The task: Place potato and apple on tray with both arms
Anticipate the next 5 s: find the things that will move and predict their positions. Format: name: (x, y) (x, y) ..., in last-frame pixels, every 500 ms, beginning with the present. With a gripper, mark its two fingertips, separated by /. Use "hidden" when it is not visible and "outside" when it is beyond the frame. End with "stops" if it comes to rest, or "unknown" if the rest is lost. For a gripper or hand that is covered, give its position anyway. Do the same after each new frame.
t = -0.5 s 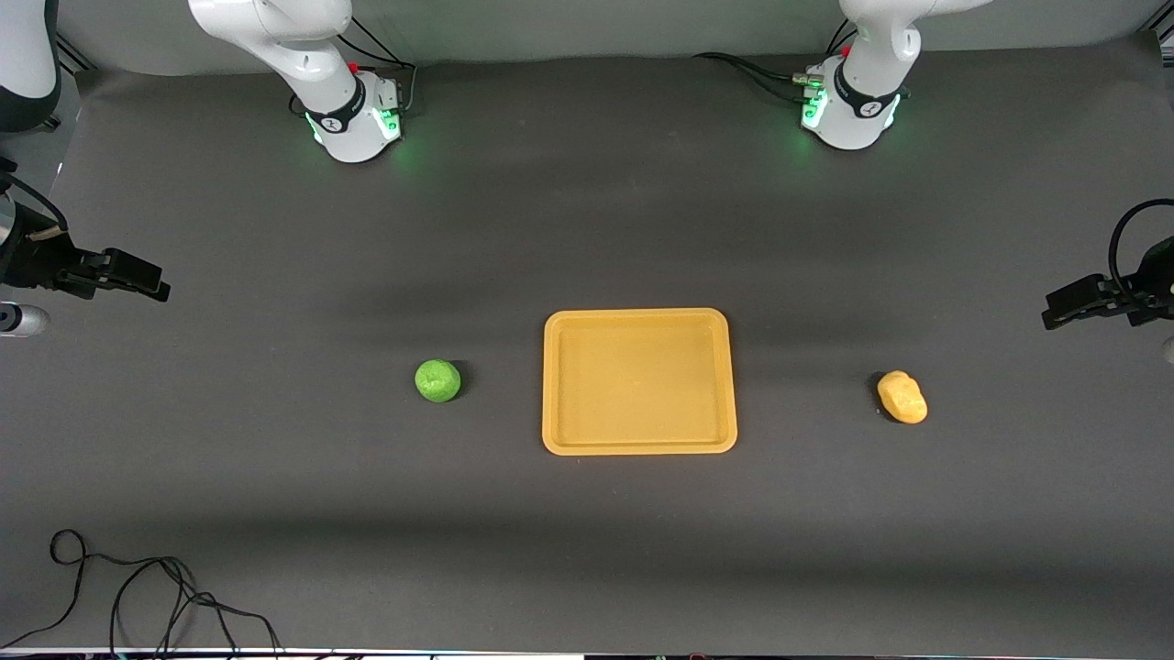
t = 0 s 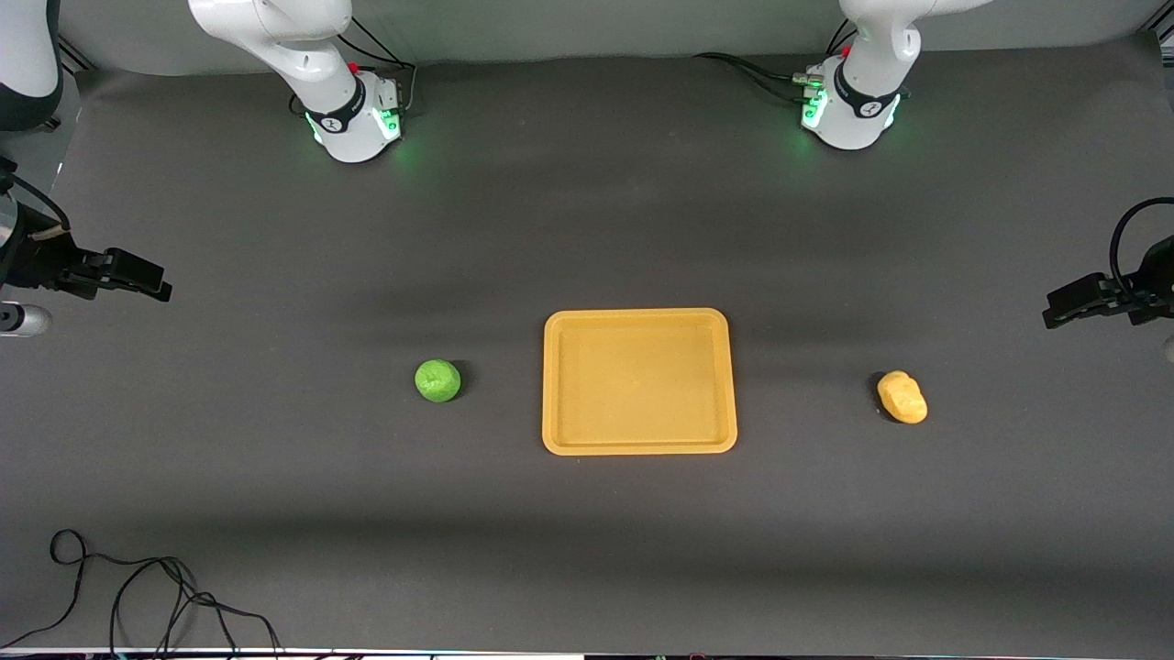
yellow potato: (903, 396) (903, 396) (903, 396) (903, 396) (900, 399) (898, 402) (780, 386) hidden hidden hidden (699, 379)
robot's left gripper: (1050, 321)/(1128, 317) (1043, 334)/(1119, 330) (989, 374)/(1056, 372) (894, 405)/(942, 403) (878, 397)/(920, 391) (892, 402)/(923, 398) (762, 383)/(797, 381) (668, 369)/(699, 372) (679, 372)/(710, 375) (693, 386)/(746, 390) (845, 354)/(913, 353)
robot's right gripper: (98, 293)/(166, 295) (103, 293)/(172, 294) (104, 294)/(172, 295) (104, 294)/(173, 295) (103, 297)/(172, 296) (102, 297)/(170, 296) (101, 297)/(170, 296) (102, 297)/(171, 296) (191, 316)/(261, 307) (360, 320)/(427, 311) (361, 373)/(419, 370)

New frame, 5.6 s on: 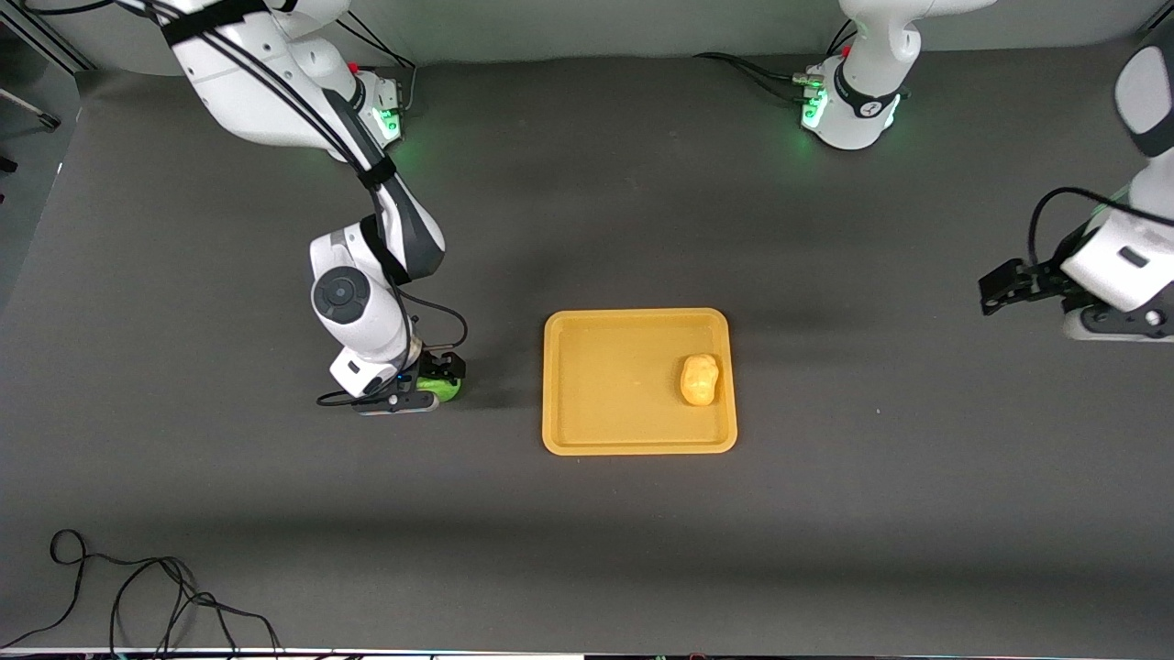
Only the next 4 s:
green apple: (437, 379) (435, 384) (460, 382) (545, 374) (620, 376) (623, 386) stops
robot's left gripper: (988, 308)/(1062, 309) (992, 300)/(1068, 301) (1003, 315)/(1081, 314) (1021, 312)/(1099, 310) (1012, 314)/(1089, 312) (1012, 314)/(1088, 312) (1018, 314)/(1093, 313) (1035, 324)/(1110, 322) (1039, 328)/(1114, 326)
robot's right gripper: (403, 384)/(451, 381) (418, 385)/(455, 382) (404, 396)/(448, 393) (527, 378)/(572, 378) (601, 378)/(640, 382) (600, 389)/(643, 392) (576, 380)/(628, 387) (397, 352)/(465, 361) (189, 326)/(262, 326)

